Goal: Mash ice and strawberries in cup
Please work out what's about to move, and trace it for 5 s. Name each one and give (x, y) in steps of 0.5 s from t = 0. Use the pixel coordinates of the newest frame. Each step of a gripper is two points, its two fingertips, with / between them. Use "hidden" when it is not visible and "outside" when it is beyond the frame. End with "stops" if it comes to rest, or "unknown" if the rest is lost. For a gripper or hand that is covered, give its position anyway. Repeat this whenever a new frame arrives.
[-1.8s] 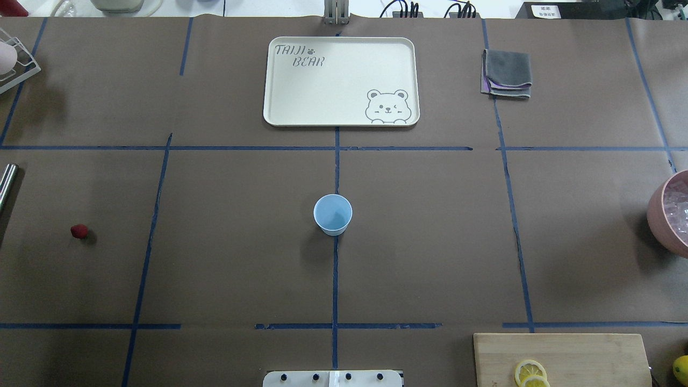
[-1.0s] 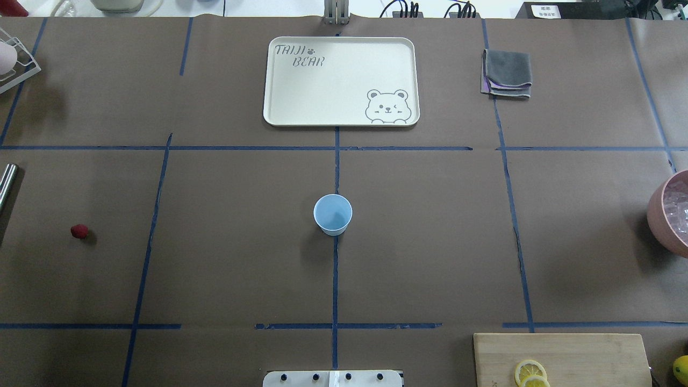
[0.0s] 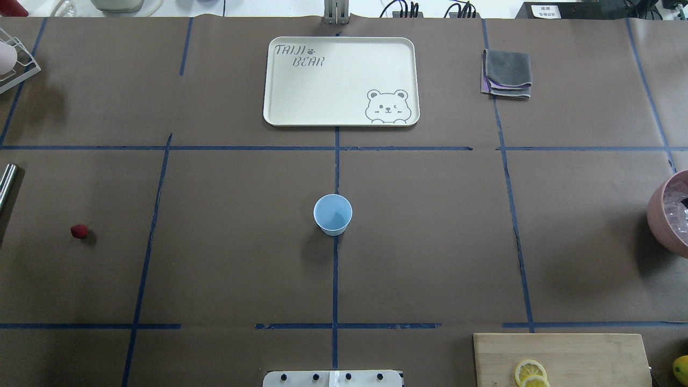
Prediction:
clear ice cube: hidden hidden hidden hidden hidden hidden (500, 151) (410, 180) (332, 206) (330, 219) (328, 220)
robot's right gripper: (685, 205)/outside (683, 218)/outside (683, 221)/outside (685, 214)/outside (679, 187)/outside (612, 147)/(625, 145) (480, 153)/(495, 152) (357, 181)/(373, 181) (328, 203)/(343, 204) (319, 210)/(349, 211) (317, 202)/(362, 202)

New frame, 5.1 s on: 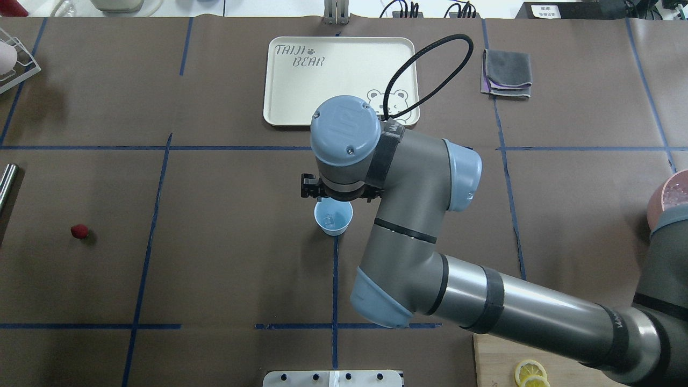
robot's right gripper: (323, 199)/(367, 199) (424, 173)/(469, 167) (561, 168)/(602, 157) (668, 205)/outside (684, 221)/outside outside outside (684, 235)/outside (687, 235)/outside outside (683, 190)/outside

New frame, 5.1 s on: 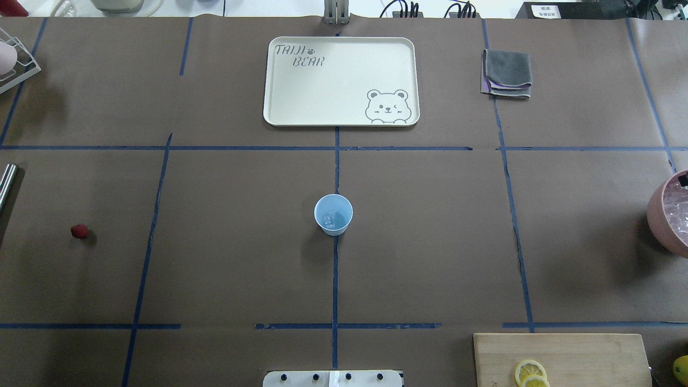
clear ice cube: (685, 188) (642, 140) (533, 132) (426, 155) (390, 176) (354, 197) (333, 214) (336, 219) stops
robot's right gripper: (680, 184)/outside (634, 133)/(646, 132) (520, 126)/(532, 127) (405, 156)/(418, 158) (332, 187)/(344, 188) (323, 199)/(335, 201) (324, 207)/(344, 210) (311, 205)/(354, 210) (344, 182)/(389, 183) (478, 163)/(522, 156) (610, 171)/(651, 159)

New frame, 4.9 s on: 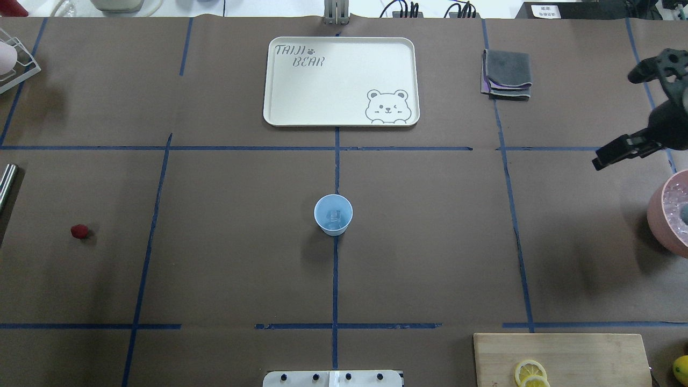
clear ice cube: hidden hidden hidden hidden hidden hidden hidden hidden (644, 118) (517, 126) (395, 164)
robot's right gripper: (592, 167)/(633, 156) (674, 198)/outside outside outside outside outside outside outside (659, 123)/(673, 120) (507, 128)/(521, 127) (383, 165)/(398, 166)

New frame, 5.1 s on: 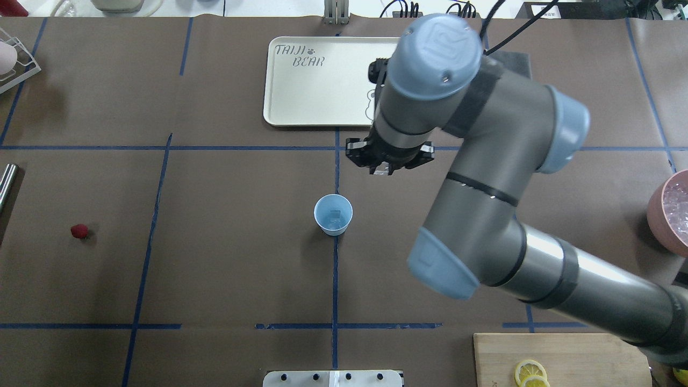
clear ice cube: (382, 169) (338, 202) (333, 215) stops
robot's right gripper: (375, 169)/(389, 170) (319, 200)/(332, 201) (324, 212)/(337, 212) (321, 212)/(344, 213) (309, 211)/(352, 212) (331, 193)/(374, 193) (449, 146)/(492, 140) (604, 140)/(643, 126) outside outside outside

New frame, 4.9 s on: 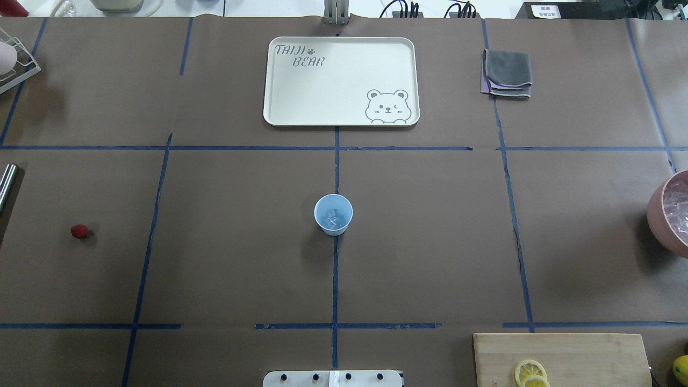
red strawberry: (80, 231) (80, 231) (80, 231) (80, 231) (80, 231) (80, 231) hidden hidden hidden hidden (251, 191)
robot's left gripper: outside outside outside/(24, 159) (38, 194)/(77, 199) (55, 215)/(93, 220) (57, 226)/(95, 232) (64, 231)/(94, 235) (78, 229)/(91, 231) (91, 207)/(104, 209) (134, 172)/(150, 174) (232, 190)/(248, 190)

